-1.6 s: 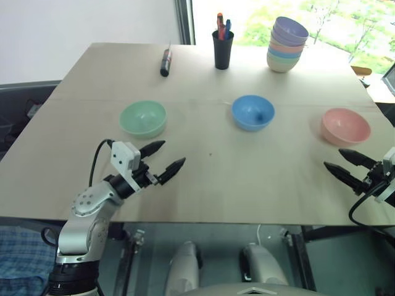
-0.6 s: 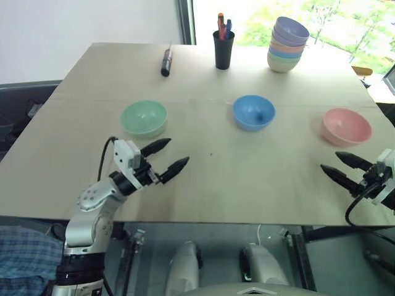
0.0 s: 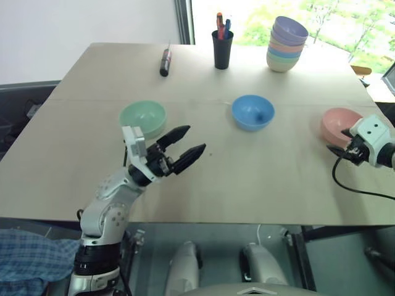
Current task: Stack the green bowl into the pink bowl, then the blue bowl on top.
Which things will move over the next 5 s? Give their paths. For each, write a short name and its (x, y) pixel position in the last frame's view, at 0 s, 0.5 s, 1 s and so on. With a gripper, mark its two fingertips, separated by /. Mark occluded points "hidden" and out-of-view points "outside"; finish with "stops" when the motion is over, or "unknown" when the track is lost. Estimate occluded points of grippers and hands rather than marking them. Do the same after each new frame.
pink bowl: (346, 127) (342, 125) (339, 123) (312, 122) (249, 144) (240, 152) stops
left gripper: (190, 126)/(206, 144) (192, 127)/(208, 147) (195, 128)/(210, 150) (192, 132)/(208, 153) (185, 136)/(202, 155) (185, 138)/(201, 156) (186, 132)/(202, 151) (177, 115)/(196, 130) (160, 114)/(181, 127) (152, 119)/(173, 134) (146, 124)/(163, 137)
right gripper: (341, 131)/(326, 146) (337, 131)/(325, 143) (333, 131)/(324, 141) (311, 134)/(302, 144) (257, 157)/(249, 169) (244, 155)/(243, 171) (256, 136)/(253, 168) (279, 113)/(266, 142) (285, 112)/(273, 147) (283, 112)/(273, 149) (283, 113)/(273, 151)

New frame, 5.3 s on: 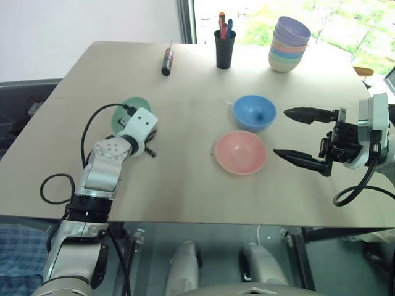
green bowl: (132, 118) (175, 97) (235, 117) (244, 146) (241, 151) stops
blue bowl: (253, 113) (253, 113) (253, 113) (253, 113) (253, 113) (253, 113) (253, 113) (253, 113) (260, 105) (252, 123) (244, 141)
left gripper: (147, 125)/(157, 130) (183, 112)/(191, 117) (227, 134)/(232, 145) (250, 144)/(242, 163) (233, 109)/(234, 133) (188, 98)/(197, 119) (161, 105)/(175, 123) (156, 109)/(170, 126) (157, 109)/(172, 126) (171, 107)/(183, 126) (184, 106)/(194, 125)
right gripper: (283, 112)/(273, 150) (279, 115)/(270, 154) (277, 117)/(268, 155) (277, 119)/(268, 157) (280, 118)/(269, 152) (278, 105)/(269, 135) (261, 113)/(264, 140) (256, 118)/(259, 131) (261, 121)/(264, 128) (260, 123)/(266, 142) (260, 125)/(268, 156)

